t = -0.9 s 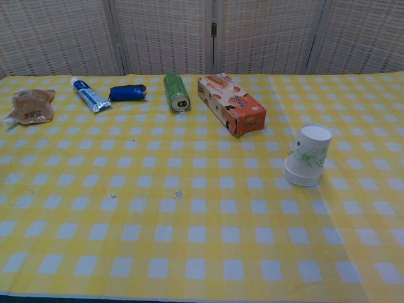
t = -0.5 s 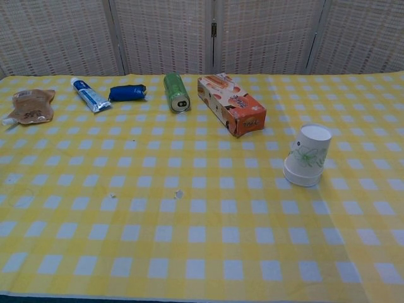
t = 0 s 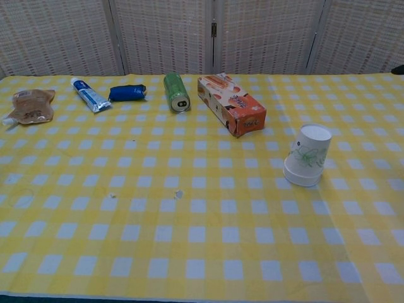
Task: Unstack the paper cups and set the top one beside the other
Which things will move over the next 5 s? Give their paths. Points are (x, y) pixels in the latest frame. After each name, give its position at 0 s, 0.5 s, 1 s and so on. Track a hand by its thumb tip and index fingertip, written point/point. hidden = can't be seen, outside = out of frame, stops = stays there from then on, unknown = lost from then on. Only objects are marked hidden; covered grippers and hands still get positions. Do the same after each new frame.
white paper cup with green floral print: (307, 155) (307, 155) (307, 155) (307, 155) (307, 154) (312, 140) (312, 107) (284, 132) (267, 150) (269, 157) (265, 162)
five-fingered robot hand: (403, 119)/(391, 71) (358, 135)/(331, 100) (333, 145)/(303, 117) (329, 145)/(303, 124) (326, 143)/(304, 127) (333, 131)/(311, 113) (340, 98)/(314, 76) (306, 123)/(284, 103) (285, 141)/(266, 123) (285, 148)/(267, 131) (291, 145)/(267, 115)

